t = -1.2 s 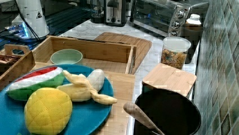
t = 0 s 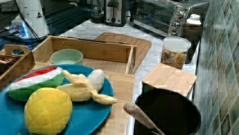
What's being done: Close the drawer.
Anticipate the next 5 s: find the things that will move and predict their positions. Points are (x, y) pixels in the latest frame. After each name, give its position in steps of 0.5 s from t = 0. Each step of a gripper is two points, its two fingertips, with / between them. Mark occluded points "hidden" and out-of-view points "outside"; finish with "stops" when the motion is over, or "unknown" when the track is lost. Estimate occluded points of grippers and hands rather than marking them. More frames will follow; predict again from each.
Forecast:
wooden drawer with black handle: (86, 58) (86, 58) (86, 58) (86, 58) (86, 58) (86, 58) (85, 59) (84, 60) (82, 64) (76, 73) hidden
light green bowl: (66, 59) (66, 59) (66, 59) (66, 59) (66, 59) (66, 59) (66, 60) (65, 60) (61, 65) hidden hidden
black robot gripper: outside outside outside (112, 30)/(113, 29) (110, 32)/(111, 31) (109, 35)/(109, 34) (103, 39)/(103, 38) (96, 43)/(96, 42) (90, 49)/(91, 48) (85, 57)/(86, 56) (81, 62)/(82, 61)

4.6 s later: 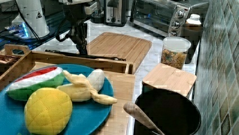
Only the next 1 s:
black robot gripper: (84, 59)/(85, 57) (80, 63)/(81, 62) (76, 68)/(78, 67)

